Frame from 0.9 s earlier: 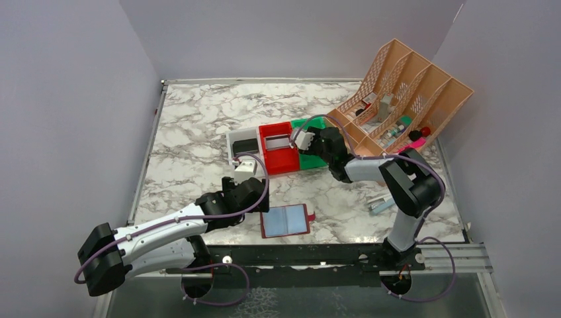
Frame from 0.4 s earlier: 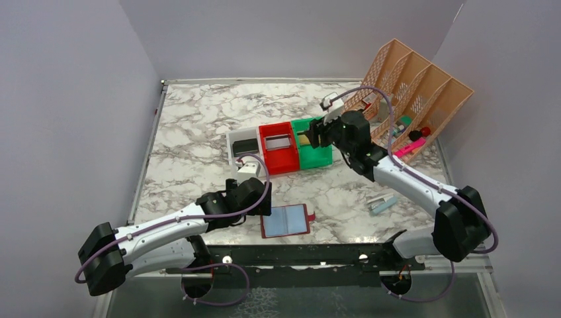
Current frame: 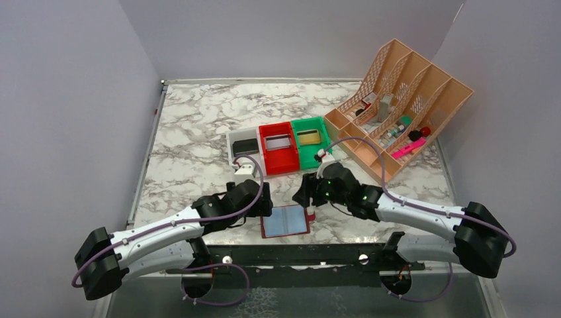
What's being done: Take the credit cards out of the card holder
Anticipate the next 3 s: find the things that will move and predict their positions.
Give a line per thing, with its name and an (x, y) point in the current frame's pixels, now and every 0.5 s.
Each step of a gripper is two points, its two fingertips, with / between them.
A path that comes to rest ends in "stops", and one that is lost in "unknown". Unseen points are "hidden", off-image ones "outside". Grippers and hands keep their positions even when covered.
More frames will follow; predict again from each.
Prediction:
robot's left gripper: (250, 203)/(272, 204) (266, 217)/(284, 218) (270, 219)/(285, 219) (278, 218)/(290, 219) (266, 202)/(286, 204) (242, 189)/(268, 190) (221, 182)/(249, 180)
robot's right gripper: (294, 196)/(306, 193) (296, 203)/(306, 201) (298, 208)/(305, 207) (294, 207)/(301, 206) (298, 205)/(312, 204) (313, 193)/(333, 191) (325, 190)/(346, 185)

